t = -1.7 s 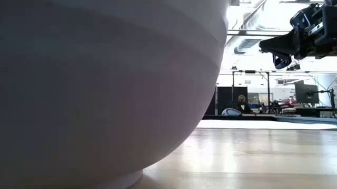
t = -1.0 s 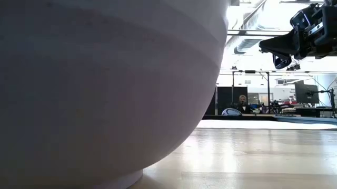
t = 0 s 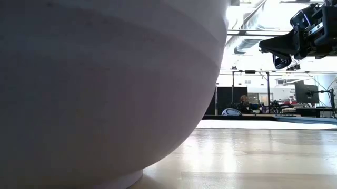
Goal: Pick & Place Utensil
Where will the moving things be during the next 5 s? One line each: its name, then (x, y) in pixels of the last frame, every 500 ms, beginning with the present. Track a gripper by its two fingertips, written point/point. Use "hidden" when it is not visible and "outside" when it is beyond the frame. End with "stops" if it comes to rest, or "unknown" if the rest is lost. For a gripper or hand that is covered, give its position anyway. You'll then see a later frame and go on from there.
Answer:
robot's left gripper: (86, 60)/(88, 56) (86, 60)/(88, 56) (88, 58)/(87, 50) (89, 55)/(88, 45) (89, 55)/(89, 46) (89, 53)/(86, 43) (89, 35)/(79, 21) (95, 37)/(82, 20) (116, 35)/(106, 18) (123, 24)/outside (98, 10)/outside

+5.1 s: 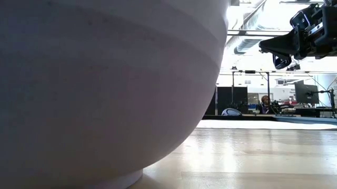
lavender bowl: (95, 80) (95, 80) (95, 80) (95, 80) (89, 79) (85, 78) (108, 73) (159, 60) (190, 65) (193, 87) (209, 94)
robot's left gripper: (101, 17)/outside (100, 17)/outside (101, 39)/(94, 12) (105, 81)/(107, 68) (92, 86)/(88, 75) (94, 83)/(94, 80) (132, 89)/(132, 89) (172, 63)/(172, 63) (176, 71)/(176, 71) (183, 84)/(184, 83) (198, 92)/(198, 92)

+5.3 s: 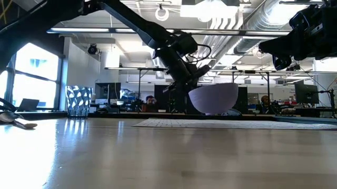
lavender bowl: (214, 99) (211, 106) (213, 109) (213, 109) (213, 109) (213, 109) (213, 109) (219, 109) (226, 109) (230, 109) (230, 109)
robot's left gripper: (198, 96)/(198, 95) (196, 100)/(196, 99) (194, 99)/(200, 97) (178, 77)/(184, 76) (168, 86)/(172, 87) (180, 100)/(185, 100) (190, 100)/(194, 100) (192, 101)/(197, 103) (205, 101)/(211, 102) (181, 96)/(186, 97) (133, 74)/(133, 74)

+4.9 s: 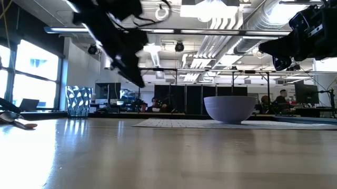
clear faceted glass: (78, 101) (78, 101) (78, 101) (78, 101) (78, 101) (78, 101) (79, 101) (79, 101) (83, 102) (83, 104) (86, 104)
robot's left gripper: (143, 80)/(144, 79) (79, 80)/(81, 80) (69, 78)/(89, 82) (65, 86)/(87, 86) (66, 93)/(88, 92) (69, 101)/(91, 100) (69, 104)/(90, 101) (69, 107)/(90, 107) (74, 102)/(95, 101) (74, 102)/(94, 103) (76, 107)/(96, 108)

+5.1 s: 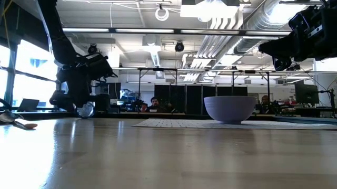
clear faceted glass: (86, 103) (86, 103) (88, 102) (91, 100) (95, 96) (101, 94) (105, 93) (112, 85) (125, 65) (141, 31) (143, 22)
robot's left gripper: (77, 107)/(97, 108) (79, 108)/(96, 109) (71, 112)/(87, 115) (74, 113)/(91, 116) (75, 115)/(91, 118) (78, 112)/(87, 119) (84, 112)/(88, 120) (95, 109)/(101, 114) (113, 92)/(123, 91) (141, 60)/(143, 48) (142, 57)/(141, 44)
robot's right gripper: (259, 49)/(259, 49) (259, 49)/(259, 49) (259, 49)/(259, 49) (259, 49)/(259, 49) (259, 49)/(259, 49) (259, 49)/(259, 49) (261, 55)/(261, 55) (260, 55)/(259, 55) (258, 19)/(258, 19) (219, 14)/(219, 15) (172, 26)/(172, 33)

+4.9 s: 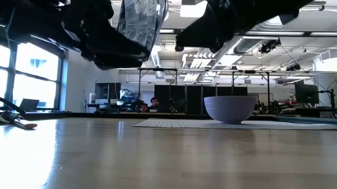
clear faceted glass: (143, 23) (143, 16) (144, 11) (142, 9) (147, 11) (184, 15) (242, 47) (254, 74) (258, 95) (261, 101) (263, 103)
robot's left gripper: (142, 56)/(141, 43) (144, 50)/(142, 35) (150, 40)/(149, 25) (149, 40)/(150, 25) (145, 49)/(150, 33) (132, 78)/(127, 67) (127, 85)/(119, 71) (125, 87)/(118, 73) stops
robot's right gripper: (176, 38)/(176, 42) outside/(166, 26) outside/(151, 18) outside/(130, 12) outside/(138, 16) (169, 9)/(183, 21) (229, 53)/(248, 48) (242, 78)/(263, 76) (247, 93)/(268, 93) (247, 100)/(268, 99) (255, 104)/(277, 103)

